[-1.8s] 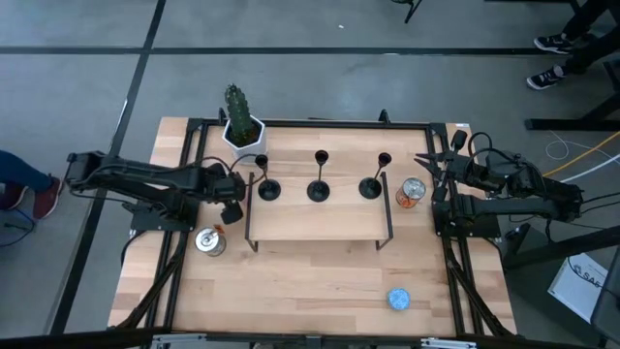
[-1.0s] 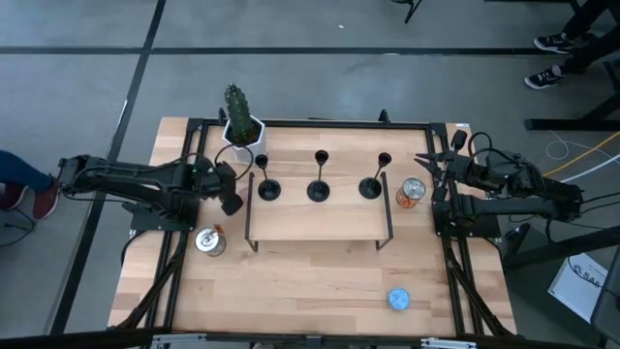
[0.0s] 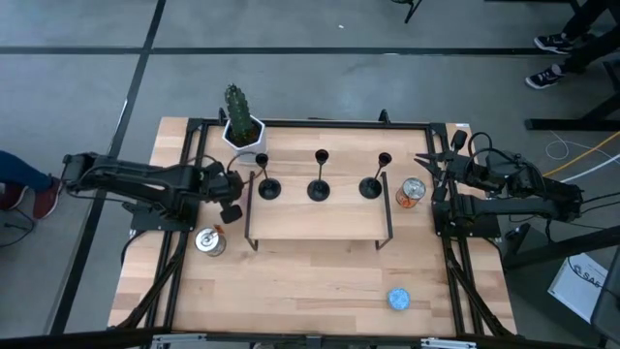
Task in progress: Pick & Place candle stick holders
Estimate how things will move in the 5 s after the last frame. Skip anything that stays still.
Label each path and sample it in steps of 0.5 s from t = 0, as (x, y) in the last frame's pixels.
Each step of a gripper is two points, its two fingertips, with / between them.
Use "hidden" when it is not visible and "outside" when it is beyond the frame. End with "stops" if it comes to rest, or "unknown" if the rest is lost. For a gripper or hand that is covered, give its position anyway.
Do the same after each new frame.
pink candle: hidden hidden (247, 196) (248, 196) (248, 196) (248, 196) (247, 197) (245, 202) (242, 215) (239, 229) (240, 234)
robot's left gripper: (237, 194)/(237, 194) (236, 202)/(236, 202) (235, 195)/(235, 195) (233, 179)/(233, 179) (237, 187)/(237, 187) (239, 188)/(239, 188) (244, 183)/(244, 183) (249, 192)/(249, 192) (253, 206)/(253, 206) (252, 222)/(252, 222) (251, 225)/(251, 225)

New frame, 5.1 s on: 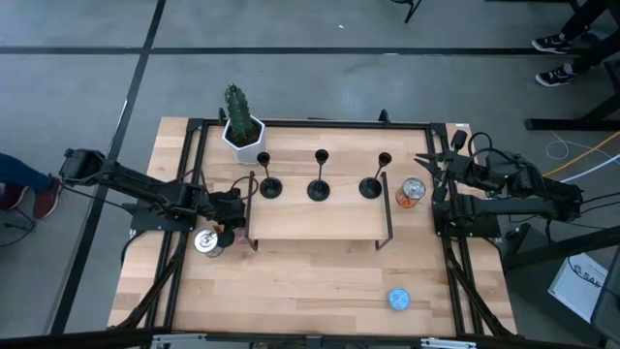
pink candle: (240, 235) (243, 245) (242, 255) (242, 261) stops
robot's left gripper: (251, 225)/(251, 225) (247, 233)/(247, 233) (243, 242)/(243, 242) (239, 254)/(239, 254) (240, 255)/(240, 255) (237, 259)/(237, 259) (233, 263)/(233, 263) (229, 265)/(229, 265) (229, 272)/(229, 272) (233, 267)/(233, 267) (236, 264)/(236, 264)
robot's right gripper: (414, 159)/(415, 155) (414, 159)/(415, 155) (414, 159)/(415, 155) (414, 159)/(415, 155) (414, 159)/(415, 155) (414, 159)/(415, 155) (414, 159)/(415, 155) (414, 159)/(415, 155) (414, 159)/(415, 155) (446, 175)/(445, 170) (447, 186)/(445, 182)

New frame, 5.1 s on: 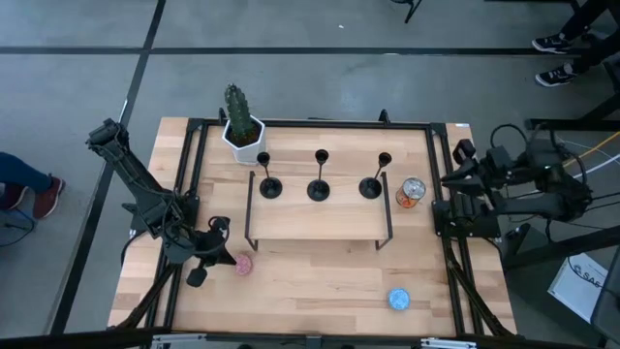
robot's left gripper: (236, 264)/(236, 264) (236, 263)/(236, 263) (236, 262)/(236, 263) (239, 257)/(238, 262) (238, 258)/(234, 270) (238, 259)/(233, 271) (238, 258)/(234, 270) (239, 257)/(236, 269) (238, 266)/(233, 278) (238, 270)/(233, 283) (245, 257)/(241, 278)
robot's right gripper: (441, 184)/(440, 180) (426, 193)/(424, 189) stops

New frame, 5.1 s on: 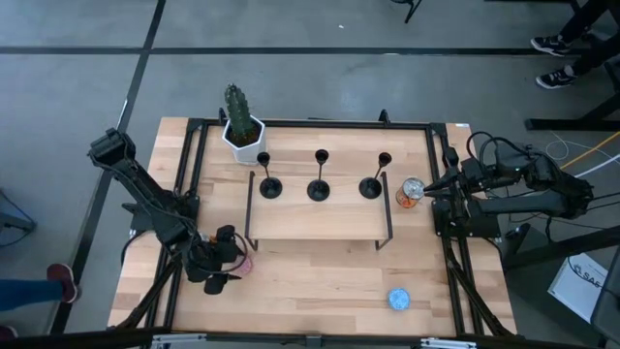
pink candle: (242, 265) (242, 265) (242, 265) (242, 265) (242, 266) (243, 273) (246, 281) (266, 256) (275, 224) (271, 213) (271, 213)
robot's left gripper: (246, 256)/(241, 278) (246, 255)/(243, 278) (246, 256)/(243, 278) (246, 256)/(245, 275) (245, 258)/(244, 277) (248, 264)/(244, 283) (254, 277)/(243, 298) (273, 248)/(267, 271) (278, 213)/(280, 234) (272, 202)/(276, 222) (271, 201)/(275, 222)

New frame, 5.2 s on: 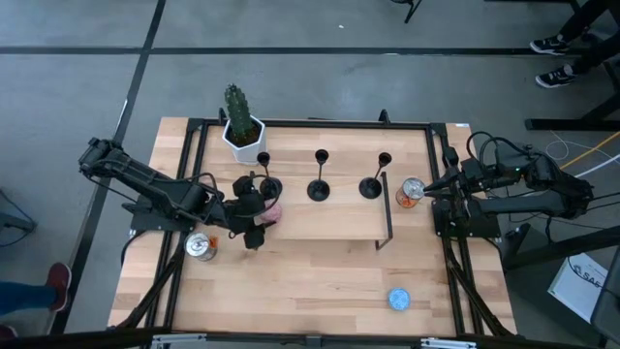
robot's left gripper: (270, 199)/(275, 222) (271, 200)/(275, 223) (263, 200)/(265, 225) (272, 231)/(271, 244) (274, 224)/(274, 229) (271, 228)/(271, 231) (264, 197)/(264, 197) (270, 175)/(274, 183) (271, 195)/(273, 208) (256, 177)/(260, 187) (262, 162)/(268, 174)

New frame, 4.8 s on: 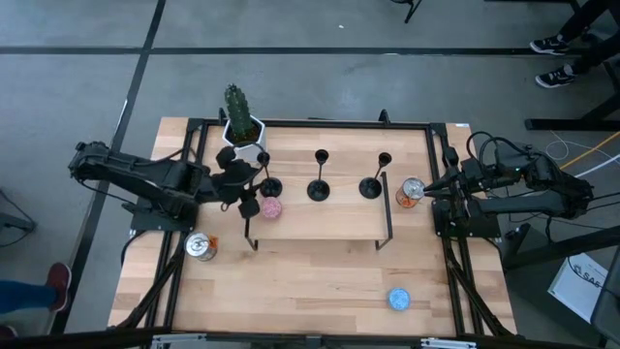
black candlestick holder: (268, 177) (270, 177) (270, 177) (281, 178) (291, 179) (299, 179) (302, 177) (310, 179) (317, 180) (322, 179) (324, 178)
black candlestick holder: (319, 178) (319, 178) (319, 178) (320, 178) (321, 178) (323, 178) (325, 178) (334, 178) (342, 177) (347, 177) (349, 177)
robot's left gripper: (259, 170)/(265, 182) (269, 166)/(273, 176) (272, 171)/(273, 174) (285, 175)/(286, 175) (297, 173)/(297, 173) (305, 179)/(305, 179) (307, 174)/(307, 175) (318, 179)/(318, 180) (323, 177)/(323, 178) stops

